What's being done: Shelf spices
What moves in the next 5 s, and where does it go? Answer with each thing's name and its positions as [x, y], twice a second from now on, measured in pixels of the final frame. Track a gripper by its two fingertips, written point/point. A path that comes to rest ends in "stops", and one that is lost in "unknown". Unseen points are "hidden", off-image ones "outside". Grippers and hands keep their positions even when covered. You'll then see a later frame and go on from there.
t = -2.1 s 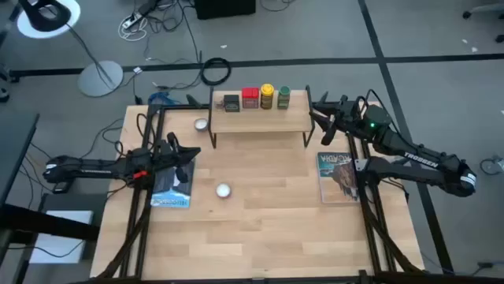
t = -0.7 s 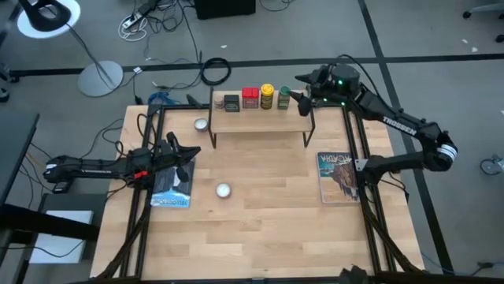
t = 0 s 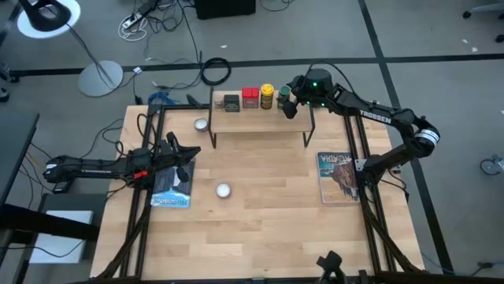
green-lidded spice jar: [283, 98] [285, 96] [294, 88] [318, 88] [290, 141] [286, 157] [280, 162] stops
robot's left gripper: [201, 148]/[201, 150] [201, 148]/[201, 150] [201, 149]/[202, 150] [201, 148]/[201, 149] [201, 147]/[201, 148] [201, 147]/[201, 148] [201, 147]/[201, 148] [201, 147]/[201, 148] [201, 147]/[201, 148] [200, 146]/[200, 147] [191, 127]/[197, 136]
robot's right gripper: [276, 99]/[285, 86] [277, 96]/[282, 88] [289, 85]/[295, 77] [318, 92]/[321, 81] [285, 140]/[289, 131] [280, 156]/[284, 148] [274, 161]/[278, 153] [272, 164]/[276, 154] [271, 160]/[277, 146] [284, 137]/[291, 122] [288, 125]/[296, 110]

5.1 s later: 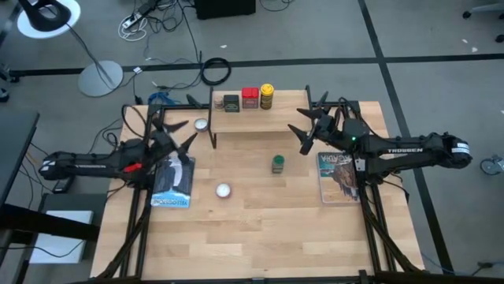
robot's left gripper: [190, 120]/[199, 132] [206, 89]/[215, 105] [212, 92]/[214, 107] [219, 98]/[220, 111] [221, 102]/[222, 110] [218, 97]/[219, 106] [232, 114]/[233, 122] [241, 152]/[244, 160] [240, 169]/[243, 177] [231, 169]/[234, 177] [232, 167]/[237, 179]

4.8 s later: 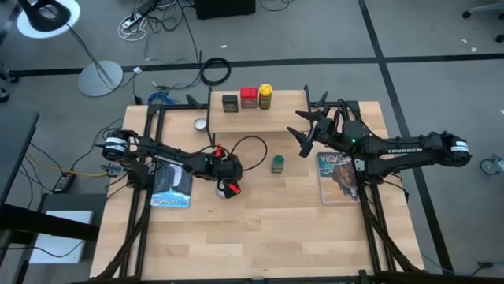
black spice tin: [230, 103] [230, 103] [230, 103] [230, 103] [230, 103] [230, 103] [230, 103] [236, 117] [251, 153] [250, 161] [249, 169]
robot's left gripper: [233, 169]/[236, 177] [236, 167]/[242, 179] [237, 132]/[241, 147] [223, 92]/[226, 110] [225, 90]/[227, 107] [229, 97]/[231, 112] [230, 98]/[231, 104] [236, 115]/[236, 121] [250, 153]/[251, 158] [250, 169]/[251, 175] [247, 172]/[248, 177]

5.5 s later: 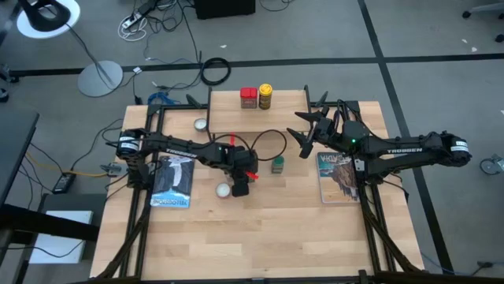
red-lidded spice tin: [248, 98] [248, 98] [248, 98] [248, 98] [248, 98] [248, 98] [249, 98] [248, 99] [252, 115] [259, 141] [266, 168]
robot's left gripper: [247, 172]/[248, 179] [248, 171]/[250, 181] [250, 148]/[251, 161] [241, 99]/[244, 116] [242, 86]/[245, 103] [244, 79]/[248, 95] [247, 90]/[249, 104] [247, 95]/[248, 104] [242, 102]/[243, 111] [251, 134]/[250, 144] [265, 164]/[264, 174]

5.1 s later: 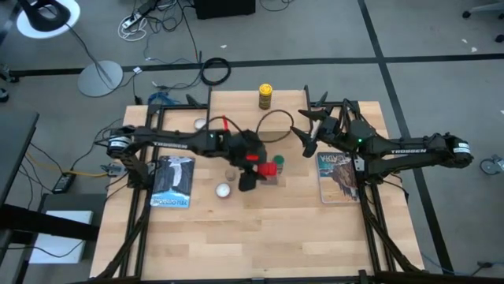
red-lidded spice tin: [268, 174] [269, 178] [270, 182] [269, 186] stops
robot's left gripper: [267, 168]/[266, 178] [271, 180]/[270, 189] [269, 180]/[269, 191] [269, 179]/[269, 192] [270, 173]/[271, 188] [265, 141]/[268, 158] [228, 103]/[237, 121] [212, 98]/[222, 115] stops
robot's right gripper: [291, 126]/[298, 111] [291, 126]/[298, 111] [291, 126]/[298, 111] [291, 126]/[298, 111] [291, 127]/[298, 111] [290, 122]/[299, 107] [276, 112]/[285, 98] [268, 106]/[278, 94] [261, 100]/[271, 89] [258, 96]/[268, 87] [258, 97]/[264, 90]

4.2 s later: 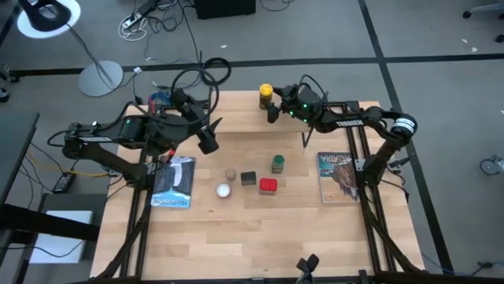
yellow-lidded spice jar: [265, 96] [265, 96] [265, 97] [275, 112] [288, 137] [299, 158] [303, 164] [303, 163] [300, 164] [295, 165] [292, 166]
robot's left gripper: [210, 100]/[221, 117] [212, 101]/[222, 118] [212, 102]/[222, 118] [213, 110]/[222, 126] [215, 119]/[224, 133] [221, 124]/[230, 138] [233, 125]/[241, 140] stops
robot's right gripper: [260, 99]/[270, 88] [259, 95]/[267, 88] [258, 97]/[264, 90] [269, 112]/[274, 102] [284, 141]/[287, 132] [295, 163]/[298, 155] [299, 165]/[303, 157] [298, 165]/[302, 157] [294, 165]/[298, 157] [288, 167]/[292, 159] [286, 167]/[292, 156]

